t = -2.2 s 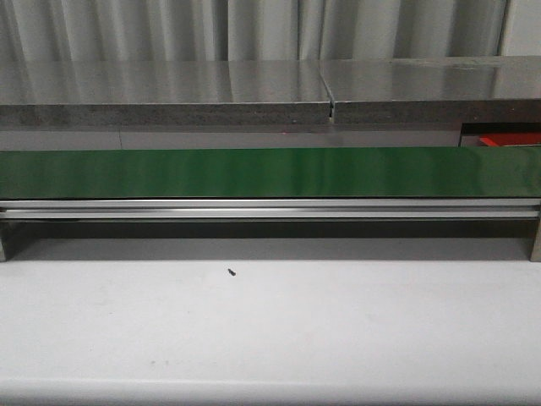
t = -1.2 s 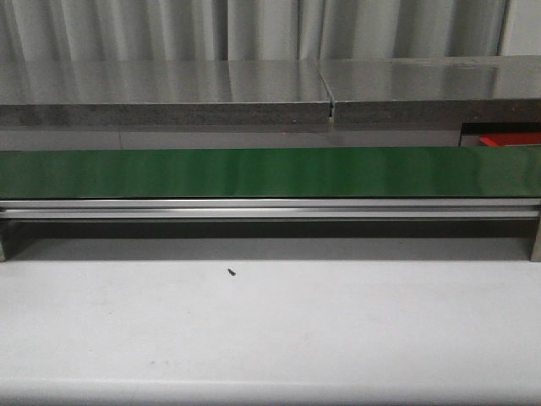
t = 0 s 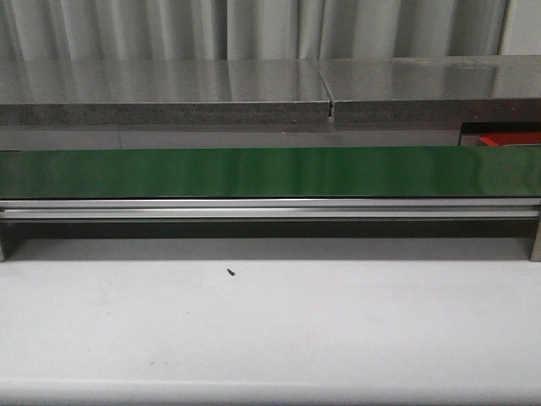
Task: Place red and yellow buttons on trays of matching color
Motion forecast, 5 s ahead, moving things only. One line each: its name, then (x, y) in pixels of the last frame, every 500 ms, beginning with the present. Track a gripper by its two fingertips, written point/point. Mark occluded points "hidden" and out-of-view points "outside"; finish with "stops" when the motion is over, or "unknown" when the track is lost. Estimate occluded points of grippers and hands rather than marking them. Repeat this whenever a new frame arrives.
red push button: hidden hidden hidden hidden hidden hidden hidden hidden hidden (46, 142) (74, 142)

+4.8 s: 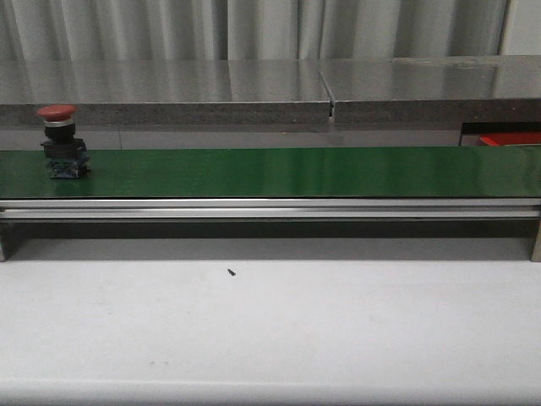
red push button: (63, 142) (91, 141) (125, 141) (156, 141) (185, 141) (214, 141) (245, 141) (275, 141) (307, 140) (338, 140) (369, 140)
yellow push button: hidden hidden hidden hidden hidden hidden (1, 154) (5, 145) (30, 144) (60, 144) (90, 144)

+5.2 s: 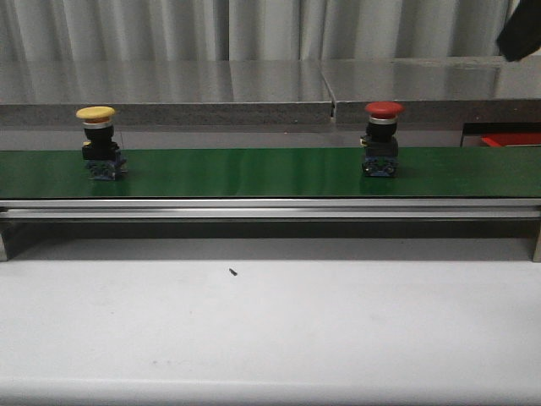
red push button: (381, 140) (416, 139) (453, 119) (478, 90) hidden hidden hidden hidden hidden hidden hidden
yellow push button: (101, 144) (134, 143) (166, 143) (197, 143) (226, 142) (257, 142) (289, 142) (322, 142) (351, 141) (383, 141) (416, 141)
robot's right gripper: (517, 43)/outside (422, 112)/(471, 118) (417, 123)/(442, 126) outside outside outside outside outside outside outside outside

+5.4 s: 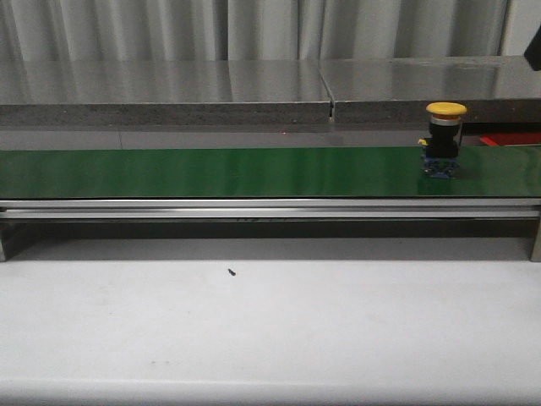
yellow push button: (442, 140) (476, 140) (510, 140) hidden hidden hidden hidden hidden hidden hidden hidden
robot's right gripper: (536, 57)/outside (488, 112)/(535, 117) (476, 120)/(515, 123) outside outside outside outside outside outside outside outside

